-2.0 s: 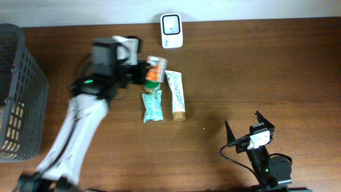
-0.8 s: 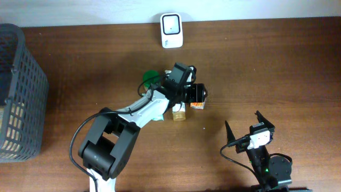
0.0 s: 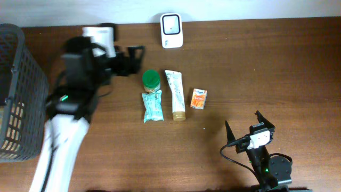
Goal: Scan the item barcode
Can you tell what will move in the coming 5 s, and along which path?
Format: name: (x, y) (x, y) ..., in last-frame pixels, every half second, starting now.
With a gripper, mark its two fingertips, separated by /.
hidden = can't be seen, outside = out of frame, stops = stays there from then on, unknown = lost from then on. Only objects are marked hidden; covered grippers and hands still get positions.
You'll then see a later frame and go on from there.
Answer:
robot's left gripper: (117, 48)/(140, 48) outside outside outside outside/(13, 115) outside/(19, 120) (2, 130)/(15, 122) (2, 121)/(22, 113) outside/(19, 120) (1, 128)/(4, 127) (2, 126)/(2, 126)

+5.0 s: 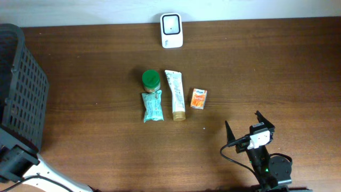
beige pouch: hidden hidden hidden (99, 64) (108, 83) (119, 107) stops
robot's left gripper: (2, 127)/(2, 127) outside outside (100, 56)/(100, 56) (118, 89)/(118, 89) (111, 94)/(124, 88) (113, 82)/(127, 77) (141, 75)/(162, 76) (142, 72)/(170, 76) (113, 63)/(140, 68) (88, 59)/(115, 64)
robot's right gripper: (224, 121)/(251, 113) (224, 121)/(251, 113) (224, 121)/(251, 113) (224, 121)/(251, 113) (224, 121)/(251, 113) (224, 121)/(251, 113) (224, 121)/(251, 113) (225, 121)/(252, 113) (219, 124)/(245, 112) (212, 108)/(236, 99) (206, 99)/(222, 99)

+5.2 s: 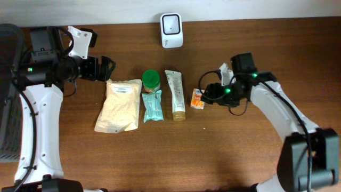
small orange tissue pack: (199, 99) (199, 99) (197, 96) (195, 93) (207, 80) (203, 67) (194, 55) hidden hidden (196, 38) (197, 41)
robot's right gripper: (201, 99)/(214, 102) (198, 101)/(208, 105) (199, 103)/(205, 104) (198, 101)/(198, 101) (208, 84)/(208, 84) (212, 82)/(212, 82) (194, 62)/(194, 62) (181, 19)/(182, 19) (181, 14)/(181, 14) (182, 16)/(182, 16) (203, 12)/(209, 10)

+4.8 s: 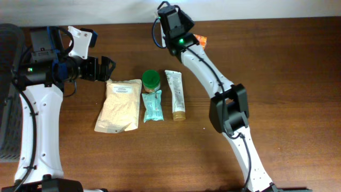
small orange tissue pack: (197, 41) (197, 41) (197, 41) (197, 41) (195, 42) (194, 46) (194, 46) (193, 46) (198, 53) (204, 59) (204, 60)
robot's right gripper: (186, 17)/(186, 17) (217, 26)/(226, 27) (201, 37)/(208, 40) (200, 44)/(206, 47) (201, 46)/(201, 46) (221, 35)/(222, 36) (190, 38)/(200, 39) (196, 43)/(203, 45) (198, 48)/(198, 48) (231, 60)/(231, 60) (205, 53)/(214, 51)

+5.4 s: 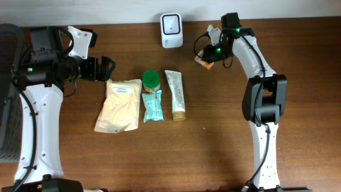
small orange tissue pack: (204, 60) (202, 67) (231, 61) (264, 78) (275, 93) (272, 107) hidden (272, 107) (272, 107) hidden hidden
robot's right gripper: (204, 59)/(211, 57) (205, 69)/(205, 69) (235, 63)/(235, 63) (282, 78)/(282, 78) (275, 99)/(275, 100) (269, 94)/(282, 101) (211, 72)/(213, 72) (172, 93)/(172, 93) (181, 92)/(185, 93) (175, 90)/(180, 90) (169, 112)/(172, 112)

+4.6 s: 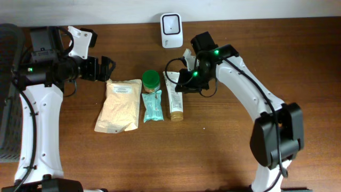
white tube with gold cap: (174, 96) (179, 90) (185, 84) (190, 78) (190, 83) (193, 92) (192, 95) (192, 95) (196, 80) (201, 71) (200, 53)
robot's right gripper: (176, 91)/(179, 92) (172, 112)/(176, 112) (203, 78)/(209, 80) (190, 77)/(201, 84) (191, 80)/(194, 82) (195, 95)/(195, 95) (192, 101)/(196, 101) (192, 100)/(192, 100) (195, 86)/(195, 86) (200, 82)/(200, 82) (192, 51)/(192, 51)

